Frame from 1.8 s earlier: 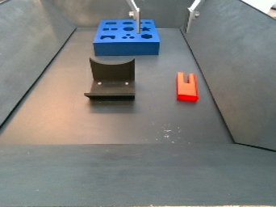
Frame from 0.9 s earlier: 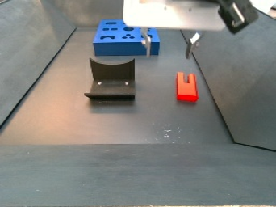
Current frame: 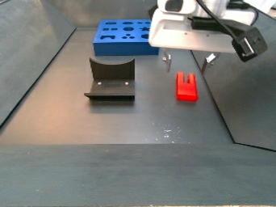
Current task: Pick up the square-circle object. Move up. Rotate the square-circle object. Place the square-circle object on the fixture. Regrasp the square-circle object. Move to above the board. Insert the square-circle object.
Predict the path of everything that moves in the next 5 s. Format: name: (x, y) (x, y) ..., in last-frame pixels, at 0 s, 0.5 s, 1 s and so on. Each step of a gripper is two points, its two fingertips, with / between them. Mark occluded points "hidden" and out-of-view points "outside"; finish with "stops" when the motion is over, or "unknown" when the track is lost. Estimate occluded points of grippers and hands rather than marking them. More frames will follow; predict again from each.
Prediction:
red square-circle object: (187, 87) (187, 87) (187, 87) (188, 88) (191, 88) (193, 88) (195, 83) (193, 74) (182, 74) (174, 74) (168, 72)
gripper: (170, 71)/(201, 73) (174, 71)/(203, 74) (173, 79)/(201, 81) (173, 80)/(200, 83) (182, 82)/(194, 83) (184, 82)/(197, 83) (186, 78)/(198, 79) (185, 66)/(199, 67) (170, 67)/(186, 68) (169, 67)/(185, 70) (170, 65)/(184, 71)

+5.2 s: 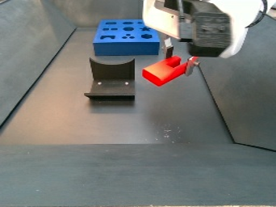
red square-circle object: (166, 70) (163, 68) (163, 64) (163, 62) (165, 61) (169, 60) (174, 59) (177, 61) (176, 69) (174, 76) (172, 84)
gripper: (170, 65)/(183, 72) (172, 64)/(181, 72) (175, 64)/(179, 73) (177, 64)/(176, 72) (180, 65)/(173, 72) (182, 66)/(171, 70) (184, 67)/(169, 69) (184, 68)/(169, 68) (182, 82)/(167, 82) (179, 96)/(165, 96) (187, 91)/(157, 90)

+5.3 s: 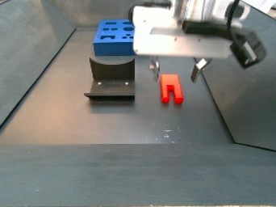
gripper: (190, 81)/(157, 81) (195, 62)/(160, 62) (191, 64)/(163, 71) (187, 62)/(167, 74) (181, 60)/(173, 77) (176, 59)/(179, 78) (170, 59)/(186, 78) (165, 60)/(191, 76) (162, 62)/(194, 74) (160, 64)/(196, 71) (160, 67)/(195, 69)

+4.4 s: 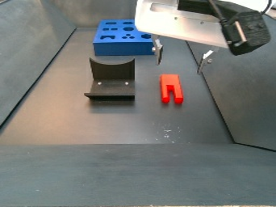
red square-circle object: (171, 88) (171, 88) (171, 88) (172, 87) (172, 87) (176, 72) (178, 58) (182, 36) (177, 20) (160, 16) (147, 15)
gripper: (160, 64)/(196, 72) (160, 66)/(195, 69) (160, 77)/(193, 79) (158, 91)/(189, 93) (165, 95)/(179, 96) (167, 81)/(182, 82) (169, 67)/(185, 68) (174, 42)/(191, 44) (166, 27)/(183, 28) (150, 23)/(167, 24) (138, 21)/(154, 22)

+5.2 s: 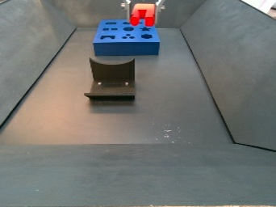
red square-circle object: (143, 14) (129, 15) (117, 17) (113, 33) (112, 55) (112, 70) (112, 74) stops
gripper: (134, 21)/(150, 22) (120, 26)/(137, 27) (105, 27)/(123, 27) (104, 43)/(120, 43) (105, 69)/(120, 69) (105, 86)/(118, 85) (94, 81)/(125, 81) (90, 60)/(124, 60) (88, 33)/(124, 31) (91, 7)/(126, 5) (91, 9)/(127, 5)

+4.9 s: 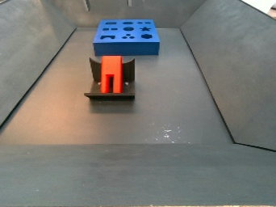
red square-circle object: (112, 74) (112, 74) (112, 74) (112, 74) (112, 74) (112, 74) (112, 74) (112, 74) (111, 68) (107, 49) (103, 23)
gripper: (91, 8)/(127, 5) (90, 9)/(127, 6) (91, 8)/(129, 6) (90, 6)/(129, 4) (90, 6)/(129, 2) (94, 22)/(131, 19) (97, 46)/(131, 44) (99, 66)/(130, 63) (106, 68)/(120, 67) (101, 46)/(116, 46) (95, 18)/(112, 18)

